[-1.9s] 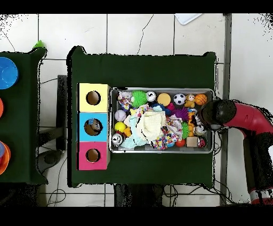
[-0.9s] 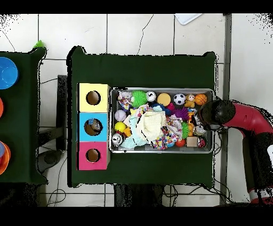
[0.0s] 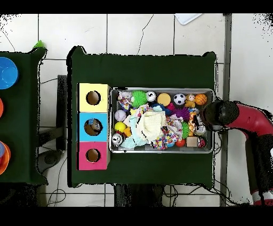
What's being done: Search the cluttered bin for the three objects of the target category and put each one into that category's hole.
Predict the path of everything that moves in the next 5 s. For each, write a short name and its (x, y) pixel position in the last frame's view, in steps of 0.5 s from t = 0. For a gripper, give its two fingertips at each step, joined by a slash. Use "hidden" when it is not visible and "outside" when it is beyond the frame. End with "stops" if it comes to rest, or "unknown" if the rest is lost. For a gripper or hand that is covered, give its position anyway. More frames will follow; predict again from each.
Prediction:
gripper: (197, 121)/(204, 118) (198, 120)/(205, 118) (200, 119)/(207, 117) (202, 119)/(210, 116) (200, 117)/(208, 114) (199, 117)/(207, 115) (196, 117)/(204, 115) (192, 115)/(199, 113) (192, 112)/(199, 109) stops

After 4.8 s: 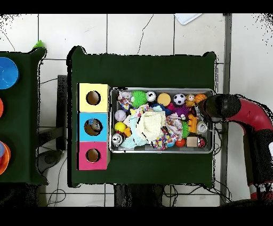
gripper: (193, 111)/(200, 109) (193, 111)/(200, 109) (193, 110)/(200, 108) (192, 112)/(199, 110) (193, 113)/(200, 111) (194, 112)/(201, 110) (195, 113)/(203, 110) (197, 110)/(205, 106) (197, 107)/(204, 102) (195, 106)/(202, 100) (195, 106)/(201, 100)

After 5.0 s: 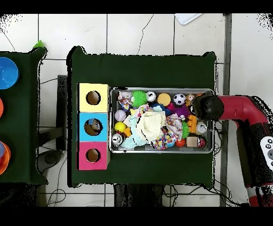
gripper: (195, 106)/(201, 100) (197, 107)/(202, 101) (197, 109)/(203, 103) (200, 111)/(205, 105) (201, 113)/(207, 107) (202, 117)/(207, 111) (199, 120)/(204, 114) (197, 121)/(201, 115) (197, 121)/(201, 115) (197, 120)/(201, 117) (197, 120)/(201, 117)

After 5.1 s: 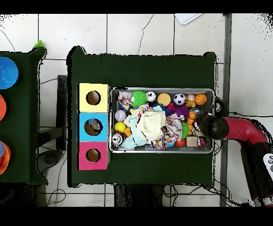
clear plastic bottle with blue label: (198, 115) (198, 114) (196, 113) (199, 112) (198, 109) (184, 108) (163, 109) hidden hidden hidden hidden
gripper: (197, 121)/(201, 117) (197, 121)/(201, 117) (198, 120)/(203, 116) (203, 118)/(208, 115) (204, 116)/(209, 112) (193, 116)/(197, 112) (163, 118)/(169, 114) (144, 123)/(149, 120) (127, 126)/(133, 124) (117, 123)/(124, 122) (111, 117)/(117, 117)

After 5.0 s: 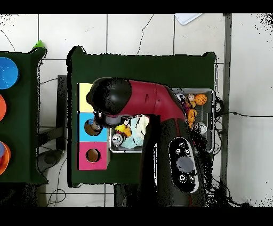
gripper: (111, 117)/(117, 117) (108, 111)/(115, 112) (103, 113)/(110, 113) (100, 114)/(106, 115) (102, 118)/(108, 119) (106, 120)/(112, 121) (102, 124)/(108, 125) (96, 126)/(102, 128) (95, 126)/(101, 128) (95, 128)/(100, 130) (94, 130)/(100, 133)

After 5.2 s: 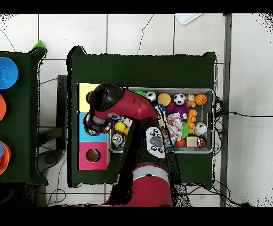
clear plastic bottle with blue label: (96, 128) (92, 129) (90, 130) (88, 133) (88, 137) (88, 138) (89, 133) hidden hidden hidden hidden
gripper: (93, 131)/(98, 133) (88, 132)/(93, 134) (85, 133)/(90, 135) (84, 136)/(90, 139) (86, 143)/(92, 146) (87, 144)/(93, 146) (87, 140)/(93, 142) (83, 135)/(90, 138) (81, 132)/(90, 135) (84, 133)/(92, 137) (100, 131)/(108, 134)

